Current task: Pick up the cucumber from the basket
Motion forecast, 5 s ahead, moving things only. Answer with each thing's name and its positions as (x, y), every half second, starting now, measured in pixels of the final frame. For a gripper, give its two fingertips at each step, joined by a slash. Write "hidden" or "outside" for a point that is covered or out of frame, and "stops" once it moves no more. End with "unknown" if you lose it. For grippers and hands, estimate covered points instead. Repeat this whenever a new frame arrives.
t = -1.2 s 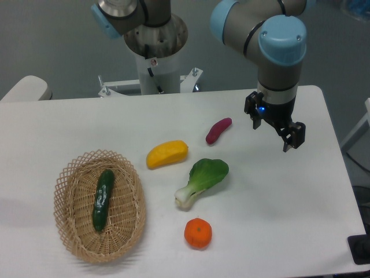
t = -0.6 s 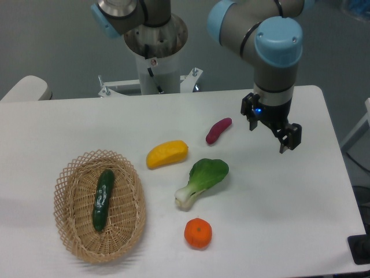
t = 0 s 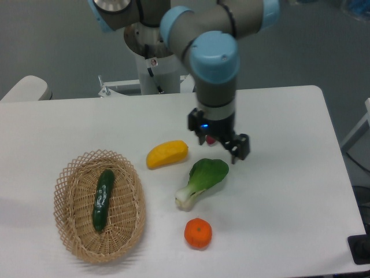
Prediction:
green cucumber: (103, 200) (103, 200) (103, 200) (103, 200) (103, 200) (103, 200) (103, 200) (101, 202) (121, 204) (148, 207) (210, 195)
gripper: (235, 161)/(205, 143) (173, 168)/(140, 160) (146, 180)/(114, 174) (123, 192)/(92, 185) (119, 195)/(88, 188) (115, 200)/(89, 194) (112, 200)/(93, 195) (107, 201)/(96, 198) (106, 203)/(95, 200) (148, 202)/(136, 198) (223, 192)/(211, 187)

